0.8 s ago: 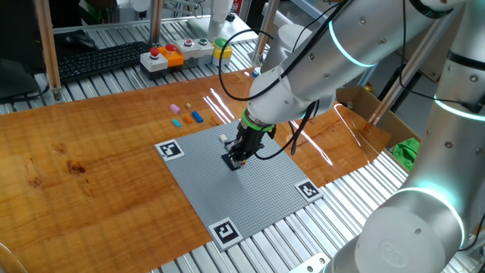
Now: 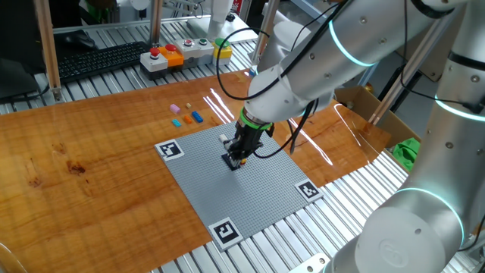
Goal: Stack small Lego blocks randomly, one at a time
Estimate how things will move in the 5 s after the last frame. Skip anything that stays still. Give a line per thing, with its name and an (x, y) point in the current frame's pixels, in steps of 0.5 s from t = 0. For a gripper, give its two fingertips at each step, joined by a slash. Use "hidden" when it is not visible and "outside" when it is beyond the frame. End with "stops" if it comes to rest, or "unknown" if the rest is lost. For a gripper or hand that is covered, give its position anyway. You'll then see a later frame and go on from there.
gripper: (235, 165)/(235, 165) (234, 162)/(234, 162) (233, 162)/(233, 162) (232, 161)/(232, 161) (232, 159)/(232, 159) (229, 160)/(229, 160) (228, 158)/(228, 158) (228, 155)/(228, 155) (226, 156)/(226, 156) (226, 153)/(226, 153) (231, 151)/(231, 151)

